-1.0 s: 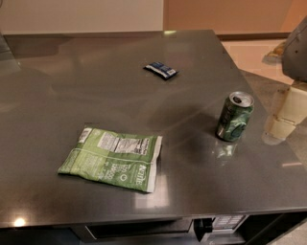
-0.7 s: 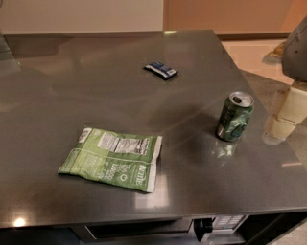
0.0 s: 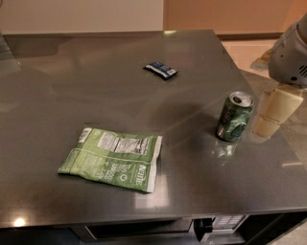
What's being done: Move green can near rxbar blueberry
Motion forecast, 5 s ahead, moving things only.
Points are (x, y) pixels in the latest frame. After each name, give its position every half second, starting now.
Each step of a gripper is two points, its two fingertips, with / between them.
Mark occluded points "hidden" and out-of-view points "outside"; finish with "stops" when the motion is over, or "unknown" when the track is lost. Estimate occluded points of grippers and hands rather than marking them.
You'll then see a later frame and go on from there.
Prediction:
green soda can: (235, 116) (235, 116) (235, 116) (235, 117) (234, 118) (232, 113) (220, 98) (207, 84) (194, 75) (185, 70) (183, 66)
robot gripper: (256, 140)/(252, 66) (248, 141)/(246, 72) (240, 141)/(239, 78) (233, 138)/(234, 87) (231, 128)/(232, 101) (229, 121)/(231, 96) (218, 104)/(220, 82) (205, 88)/(208, 69) (189, 78)/(196, 60) (179, 73)/(188, 56) (177, 69)/(187, 53)

